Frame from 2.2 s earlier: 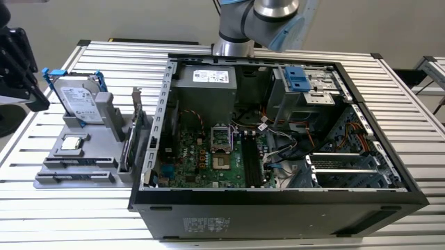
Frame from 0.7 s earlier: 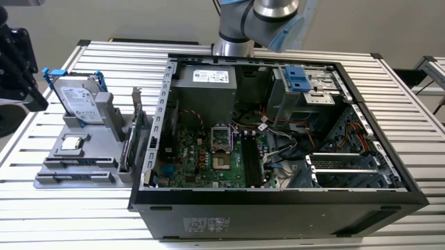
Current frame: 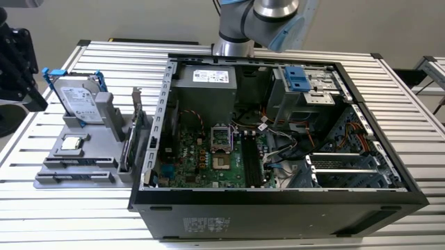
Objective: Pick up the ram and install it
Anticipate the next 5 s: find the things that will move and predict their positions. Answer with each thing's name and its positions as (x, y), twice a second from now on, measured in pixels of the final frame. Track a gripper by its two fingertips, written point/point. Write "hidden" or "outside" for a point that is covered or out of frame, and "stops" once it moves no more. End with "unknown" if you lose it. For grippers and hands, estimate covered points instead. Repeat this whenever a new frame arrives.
gripper: (39, 109)/(39, 109) (38, 109)/(38, 109) (38, 109)/(38, 109) (38, 109)/(38, 109) (19, 127)/(43, 83) (18, 126)/(43, 83) (20, 128)/(44, 84) (21, 129)/(45, 86) (20, 131)/(44, 87) stops

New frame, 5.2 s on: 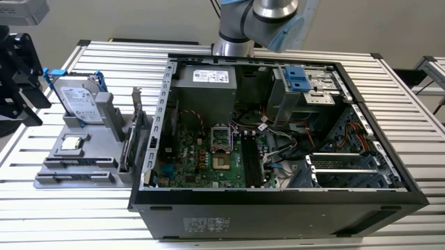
gripper: (21, 134)/(45, 90) (22, 135)/(45, 92) (22, 135)/(45, 92) (23, 137)/(46, 93) (25, 139)/(47, 95) (27, 140)/(48, 97) (28, 142)/(50, 99) (30, 144)/(51, 101) (31, 145)/(52, 102) (32, 146)/(53, 104) (33, 148)/(54, 105)

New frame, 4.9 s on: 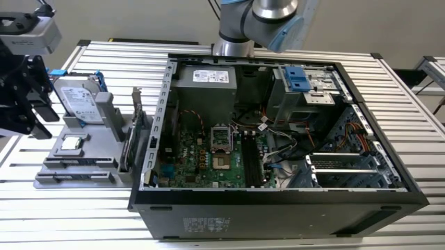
gripper: (33, 147)/(53, 105) (34, 149)/(54, 106) (36, 150)/(55, 107) (37, 151)/(56, 109) (38, 152)/(57, 110) (39, 153)/(58, 111) (40, 154)/(59, 112) (41, 155)/(59, 113) stops

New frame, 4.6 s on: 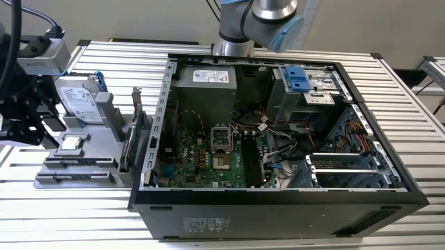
gripper: (42, 157)/(60, 115) (43, 158)/(61, 116) (44, 159)/(61, 117) (45, 160)/(62, 118) (46, 161)/(63, 119) (47, 162)/(64, 120) (47, 163)/(64, 121) (48, 164)/(65, 122) (49, 165)/(66, 124) stops

